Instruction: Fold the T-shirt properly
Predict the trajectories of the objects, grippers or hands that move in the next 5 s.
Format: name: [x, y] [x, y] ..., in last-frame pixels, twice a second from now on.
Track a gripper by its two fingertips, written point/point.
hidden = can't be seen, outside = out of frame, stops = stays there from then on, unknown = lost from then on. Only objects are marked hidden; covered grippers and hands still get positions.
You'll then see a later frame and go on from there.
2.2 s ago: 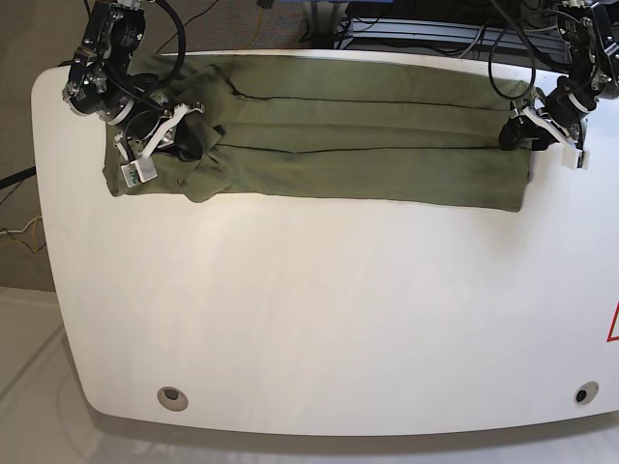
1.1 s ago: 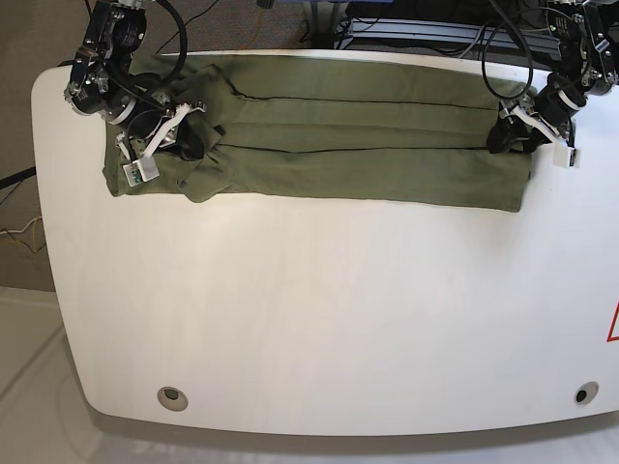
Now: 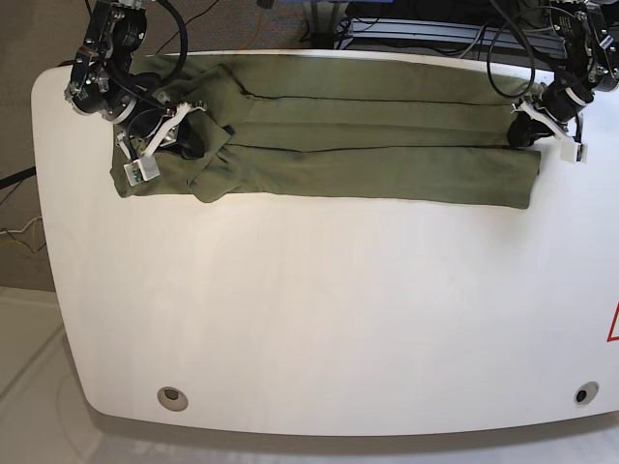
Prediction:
olive green T-shirt: [324, 129] [317, 129] [310, 129] [304, 129] [294, 129] [281, 131] [275, 131] [268, 131] stops
robot's left gripper: [518, 148]/[515, 148] [513, 164]/[511, 164] [484, 170]/[483, 169] [442, 162]/[438, 160] [430, 159]/[428, 159] [374, 159]/[372, 158] [348, 154]/[346, 153] [311, 158]/[309, 157] [296, 155]/[295, 154] [314, 162]/[308, 158] [321, 170]/[291, 149]

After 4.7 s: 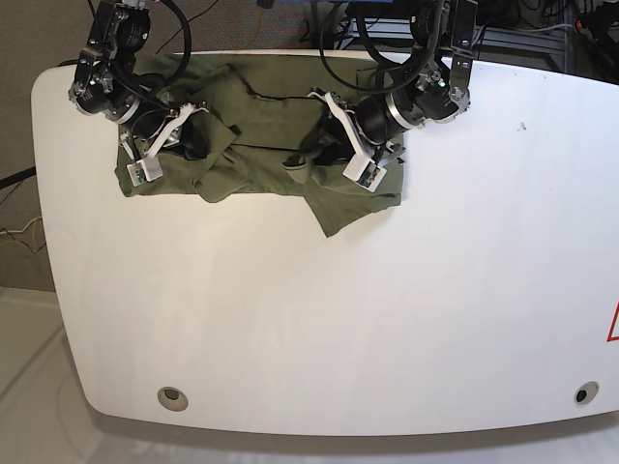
robot's left gripper: [315, 163]/[309, 159] [319, 168]/[287, 145] [314, 165]/[284, 140] [318, 157]/[290, 138] [363, 168]/[332, 148] [351, 156]/[322, 137] [357, 155]/[327, 136] stops
robot's right gripper: [203, 159]/[203, 159] [203, 159]/[203, 159] [203, 159]/[203, 159] [197, 159]/[194, 160] [200, 163]/[194, 165] [199, 168]/[183, 172] [192, 165]/[164, 172] [158, 148]/[130, 151] [163, 145]/[137, 145] [174, 149]/[150, 150] [170, 155]/[150, 154]

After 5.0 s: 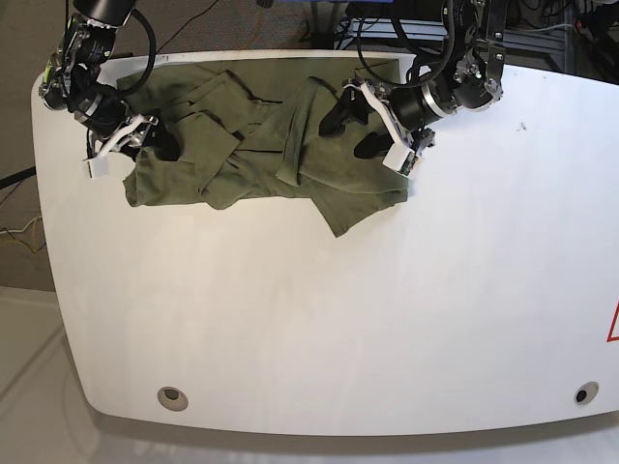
olive green T-shirt: [270, 135] [272, 136] [268, 135] [249, 138] [277, 138] [292, 137] [310, 137] [326, 136] [344, 136] [357, 136] [356, 134]
robot's left gripper: [357, 156]/[327, 138] [357, 156]/[327, 138] [358, 163]/[328, 145] [368, 171]/[337, 154] [387, 165]/[367, 155] [380, 157]/[352, 140] [384, 159]/[353, 141] [365, 148]/[352, 140] [387, 159]/[363, 147] [454, 177]/[421, 166] [420, 152]/[420, 151]
robot's right gripper: [172, 154]/[151, 153] [158, 151]/[156, 151] [153, 154]/[151, 154] [137, 175]/[135, 175] [189, 173]/[187, 174] [218, 166]/[216, 167] [268, 163]/[266, 164] [307, 157]/[305, 159] [383, 157]/[381, 159] [375, 156]/[373, 158] [345, 145]/[343, 147]

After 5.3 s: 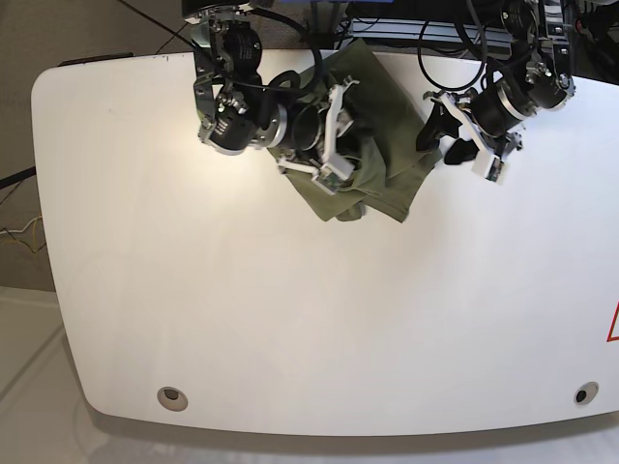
olive green T-shirt: [354, 133] [354, 133] [354, 133] [352, 132] [348, 130] [348, 132] [362, 135] [378, 132] [374, 117] [319, 124] [303, 126]
robot's left gripper: [440, 161]/[428, 155] [425, 180]/[400, 169] [449, 171]/[418, 158] [461, 151]/[440, 146] [448, 150]/[421, 143] [453, 149]/[425, 143] [434, 154]/[418, 150] [439, 159]/[412, 150] [436, 172]/[405, 160] [448, 177]/[424, 173] [446, 178]/[422, 172]
robot's right gripper: [372, 135]/[363, 144] [360, 151]/[360, 152] [396, 116]/[383, 135] [366, 155]/[365, 156] [341, 176]/[333, 183] [346, 169]/[327, 186] [348, 186]/[346, 187] [360, 183]/[357, 186] [363, 123]/[361, 126] [283, 149]/[281, 151] [263, 152]/[261, 154]

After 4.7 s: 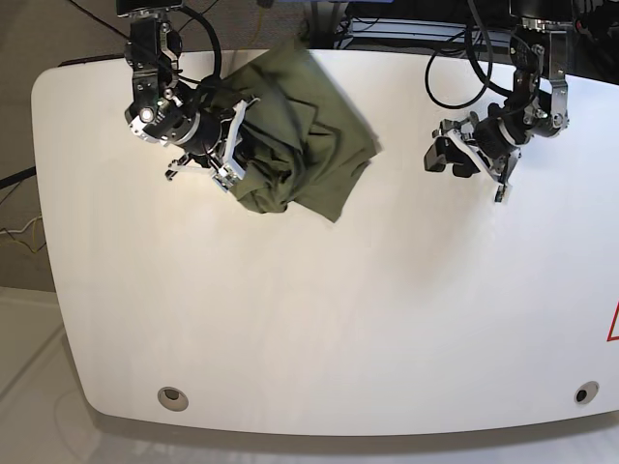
olive green T-shirt: [290, 130] [311, 124] [356, 116] [331, 109] [307, 101] [302, 100] stops
robot's left gripper: [455, 171]/[431, 167] [438, 182]/[412, 173] [413, 183]/[394, 175] [374, 166]/[353, 157] [394, 144]/[369, 136] [421, 157]/[393, 150] [431, 183]/[405, 179] [459, 187]/[436, 184] [446, 165]/[444, 165] [431, 152]/[429, 152] [401, 131]/[400, 130]
robot's right gripper: [254, 157]/[253, 159] [277, 153]/[276, 155] [321, 174]/[319, 175] [310, 186]/[309, 187] [289, 192]/[265, 216] [292, 229]/[266, 254] [285, 243]/[258, 269] [269, 228]/[242, 254] [257, 217]/[257, 218] [240, 211]/[240, 211] [225, 178]/[225, 178]

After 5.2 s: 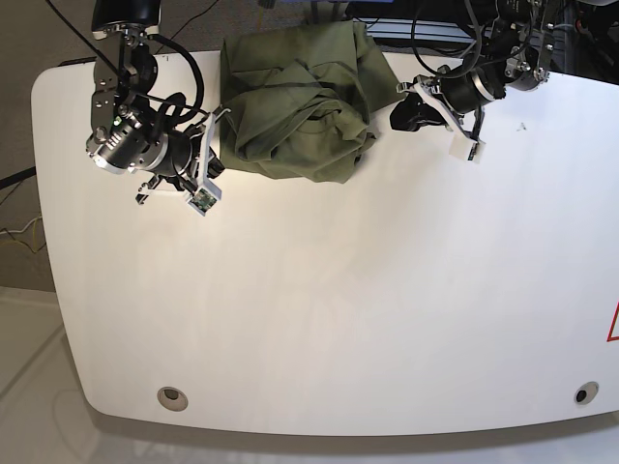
olive green T-shirt: [302, 100] [302, 100] [302, 100] [302, 100] [302, 100] [306, 113] [309, 129] [312, 145] [322, 168] [329, 188] [329, 190]
robot's left gripper: [400, 131]/[399, 131] [401, 126]/[400, 126] [393, 117]/[392, 117] [385, 114]/[384, 114] [385, 116]/[384, 116] [365, 129]/[365, 129] [359, 145]/[359, 145] [365, 169]/[365, 169] [392, 206]/[392, 206] [405, 222]/[404, 222] [409, 228]/[409, 228]
robot's right gripper: [219, 172]/[218, 172] [211, 146]/[210, 146] [214, 117]/[214, 117] [219, 92]/[219, 92] [254, 71]/[254, 71] [268, 78]/[268, 78] [269, 98]/[269, 98] [290, 127]/[290, 127] [294, 161]/[294, 161] [299, 188]/[299, 188] [302, 203]/[302, 203]

